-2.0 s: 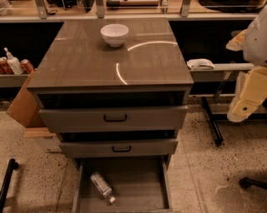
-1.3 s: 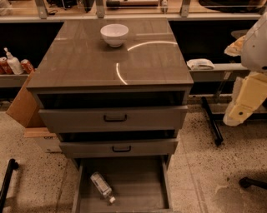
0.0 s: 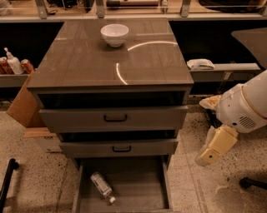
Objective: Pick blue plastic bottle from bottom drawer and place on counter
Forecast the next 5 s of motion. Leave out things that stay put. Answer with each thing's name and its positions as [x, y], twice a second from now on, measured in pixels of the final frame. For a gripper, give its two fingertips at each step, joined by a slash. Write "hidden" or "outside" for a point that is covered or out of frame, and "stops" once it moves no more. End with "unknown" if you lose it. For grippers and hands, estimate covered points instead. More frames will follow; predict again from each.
robot gripper with yellow fingers: [201, 103]/[199, 162] [194, 118]/[186, 173] [188, 133]/[173, 185] [183, 143]/[164, 193] [176, 147]/[160, 195] [166, 155]/[152, 199] [155, 163]/[142, 205] [154, 164]/[141, 205] [153, 168]/[140, 208] [150, 172]/[138, 210] [145, 175]/[133, 210]

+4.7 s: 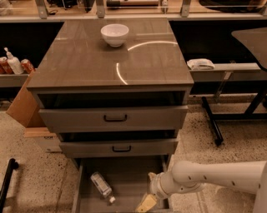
robot gripper with yellow fingers: [149, 174]/[137, 211] [143, 175]/[132, 210] [140, 174]/[128, 209] [136, 172]/[123, 204] [130, 172]/[116, 202] [124, 172]/[109, 201] [118, 172]/[103, 200] [112, 173]/[97, 200] [107, 176]/[93, 200] [103, 178]/[92, 198] [101, 181]/[94, 194]

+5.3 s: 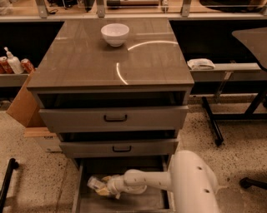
clear plastic bottle with blue label: [102, 188] [112, 184] [115, 183] [117, 183] [121, 181] [126, 178] [129, 177] [134, 171] [140, 163] [144, 158] [149, 145]
robot gripper with yellow fingers: [103, 179]/[97, 192] [112, 175]/[106, 189] [115, 174]/[109, 188] [116, 174]/[112, 189] [119, 171]/[117, 188] [124, 168]/[123, 186] [126, 167]/[126, 185] [130, 160]/[131, 181] [135, 152]/[136, 174] [139, 147]/[140, 169] [144, 133]/[144, 156]

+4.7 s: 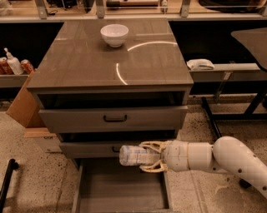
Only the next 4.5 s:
clear plastic bottle with blue label: [145, 156] [151, 139] [156, 121] [162, 104] [168, 86] [170, 70] [165, 63] [159, 60] [153, 60] [145, 62]
robot gripper with yellow fingers: [140, 145]/[141, 168] [145, 127]/[146, 150] [151, 109]/[151, 132] [157, 91]/[157, 115] [162, 73]/[162, 98] [165, 57]/[166, 81] [160, 50]/[162, 73] [154, 47]/[156, 69] [147, 47]/[149, 68] [147, 38]/[151, 76]

